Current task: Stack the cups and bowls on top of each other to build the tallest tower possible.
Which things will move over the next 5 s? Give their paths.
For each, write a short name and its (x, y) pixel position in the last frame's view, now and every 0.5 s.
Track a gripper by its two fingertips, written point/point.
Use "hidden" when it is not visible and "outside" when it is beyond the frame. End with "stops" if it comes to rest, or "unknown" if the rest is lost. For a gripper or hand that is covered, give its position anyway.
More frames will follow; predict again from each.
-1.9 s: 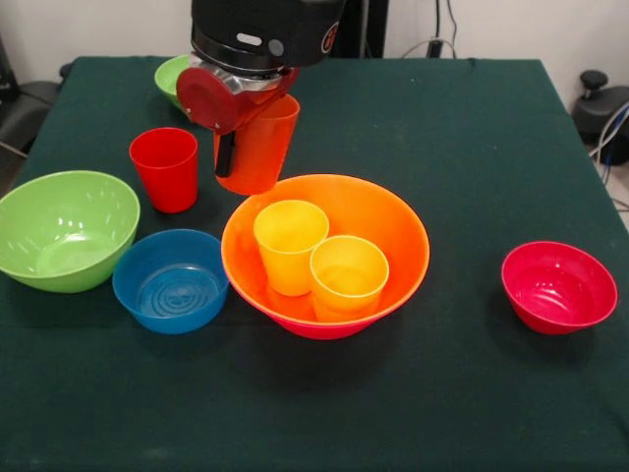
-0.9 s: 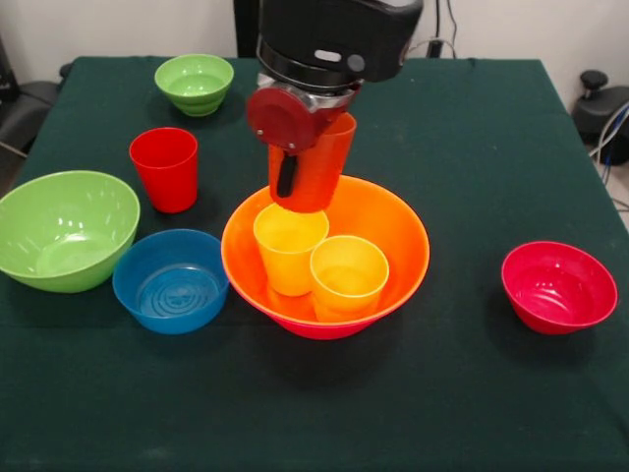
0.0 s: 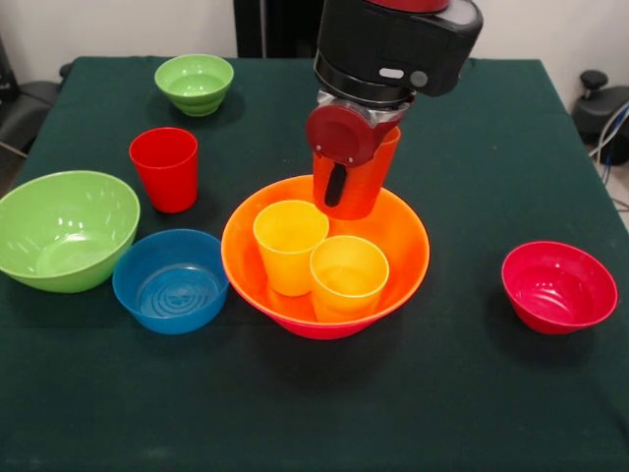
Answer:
orange cup: (354, 171) (352, 172) (359, 178) (379, 184) (368, 189) (352, 215) (345, 230) stops
yellow cup: (291, 247) (291, 247) (291, 247) (291, 247) (291, 247) (279, 249) (279, 258) (282, 264) stops
robot gripper: (331, 206)/(354, 170) (329, 206)/(352, 171) (337, 212)/(359, 177) (361, 223)/(379, 188) (349, 227)/(369, 192) (325, 229)/(347, 192) (314, 227)/(337, 190) (319, 225)/(341, 188) (288, 209)/(313, 175) (150, 156)/(187, 125) (113, 147)/(151, 117)

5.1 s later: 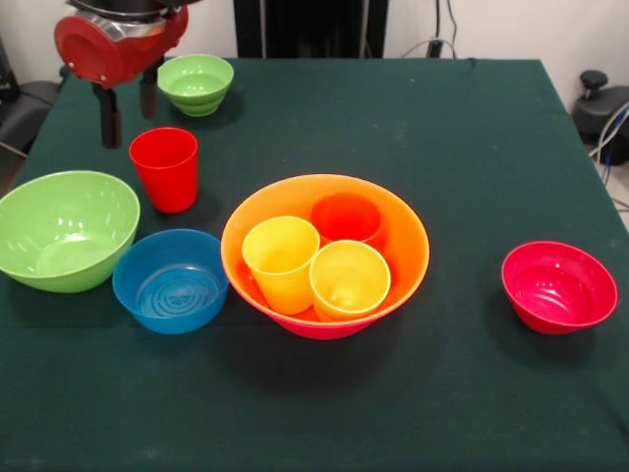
large green bowl: (65, 231) (65, 231) (65, 231) (65, 231) (65, 231) (65, 231) (63, 207) (65, 196) stops
robot gripper: (111, 147)/(148, 117) (99, 180)/(133, 147) (31, 199)/(50, 162) (30, 200)/(43, 162) (43, 219)/(51, 182) (52, 232)/(56, 194) (103, 216)/(101, 179) (115, 194)/(110, 158) (95, 179)/(90, 144) (101, 171)/(94, 136) (129, 160)/(119, 127)

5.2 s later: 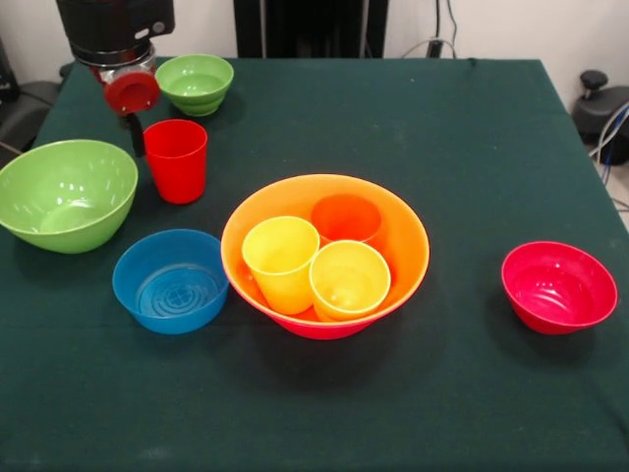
large green bowl: (65, 196) (65, 196) (65, 196) (65, 196) (67, 191) (70, 175) (70, 155) (71, 158) (71, 162) (67, 175) (63, 195)
robot gripper: (141, 155)/(129, 124) (105, 143)/(100, 111) (86, 136)/(92, 106) (89, 150)/(100, 121) (96, 167)/(108, 137) (103, 179)/(114, 149) (103, 184)/(115, 154) (100, 183)/(112, 154) (94, 178)/(105, 154) (81, 166)/(86, 156) (70, 166)/(75, 158)

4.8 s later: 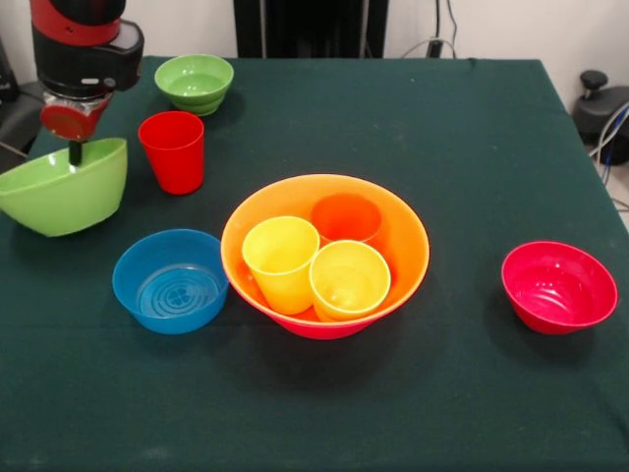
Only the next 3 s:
large green bowl: (63, 187) (63, 206) (53, 213) (59, 214) (59, 214) (59, 214) (54, 214)
robot gripper: (75, 165)/(80, 157) (64, 167)/(69, 159) (59, 170)/(64, 162) (56, 181)/(69, 150) (56, 181)/(69, 150) (70, 191)/(81, 162) (64, 189)/(70, 174)

